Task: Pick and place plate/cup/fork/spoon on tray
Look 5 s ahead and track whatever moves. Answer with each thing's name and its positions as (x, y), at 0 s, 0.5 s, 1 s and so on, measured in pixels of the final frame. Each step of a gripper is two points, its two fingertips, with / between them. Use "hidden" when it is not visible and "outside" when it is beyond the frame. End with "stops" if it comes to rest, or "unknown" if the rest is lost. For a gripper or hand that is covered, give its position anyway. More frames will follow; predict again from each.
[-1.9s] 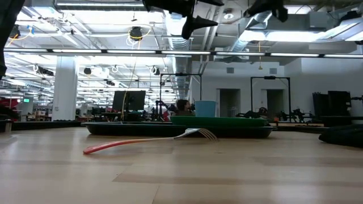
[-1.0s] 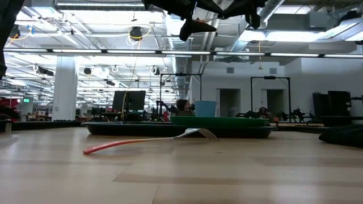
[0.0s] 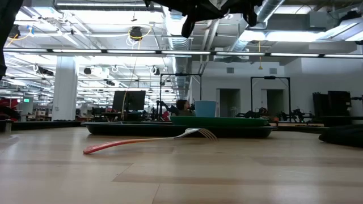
red-handled spoon: (214, 19) (207, 31) (178, 58) (147, 101) (134, 118) (131, 121) (133, 122) stops
robot's left gripper: (222, 17)/(222, 17) (217, 25)/(217, 25) (180, 58)/(180, 58) (151, 100)/(151, 100) (136, 118)/(136, 118) (134, 120)/(134, 120) (130, 123)/(130, 123) (129, 123)/(129, 123) (126, 125)/(133, 121) (140, 93)/(145, 87) (150, 39)/(153, 28)
robot's right gripper: (222, 7)/(223, 10) outside outside outside outside/(245, 4) outside/(245, 4) outside/(245, 4) outside/(245, 4) outside/(245, 4) outside outside/(270, 1)

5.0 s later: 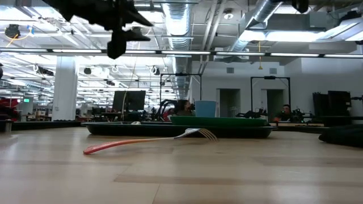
robot's left gripper: (150, 39)/(153, 28) (137, 32)/(141, 18) (143, 26)/(147, 8) (145, 2)/outside outside outside (150, 59)/(159, 47) (181, 105)/(192, 99) (181, 109)/(192, 106) (184, 105)/(194, 102) (183, 118)/(193, 116)
robot's right gripper: outside/(270, 1) outside/(289, 0) outside outside outside outside outside outside outside stops

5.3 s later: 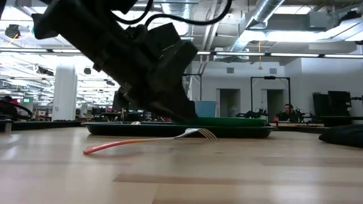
red-handled fork: (150, 140) (151, 139) (158, 138) (173, 59) hidden hidden hidden hidden hidden hidden hidden
robot's left gripper: (185, 119)/(195, 118) (183, 139)/(193, 140) (181, 147)/(181, 147) (209, 70)/(209, 70) outside outside outside outside outside outside outside

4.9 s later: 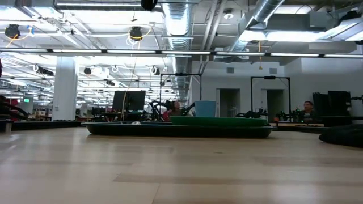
red-handled fork: hidden hidden hidden hidden (158, 74) (147, 112) (150, 119) (146, 121) (144, 121) (145, 122) (147, 122)
robot's left gripper: outside outside outside (191, 2)/(191, 2) (163, 73)/(163, 73) (152, 105)/(152, 105) (155, 115)/(155, 115) (151, 115)/(151, 115) (148, 119)/(148, 119) stops

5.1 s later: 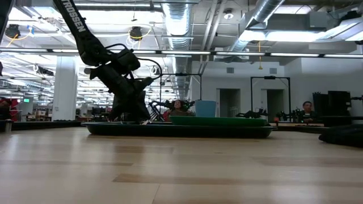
robot's left gripper: (150, 119)/(150, 119) (150, 124)/(150, 124) (149, 126)/(149, 125) (147, 122)/(153, 118) (146, 91)/(152, 84) outside outside (101, 9)/outside (97, 15)/(93, 2) (96, 44)/(92, 32) (98, 51)/(96, 41)
robot's right gripper: outside outside outside outside outside outside outside outside (285, 20)/(280, 33) (284, 37)/(278, 48) (283, 49)/(278, 59)

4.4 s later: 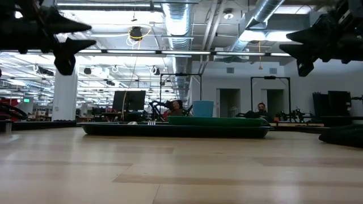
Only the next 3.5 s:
robot's left gripper: (96, 41)/(92, 29) (98, 50)/(96, 39) stops
robot's right gripper: (285, 36)/(279, 47) (283, 48)/(278, 58) stops

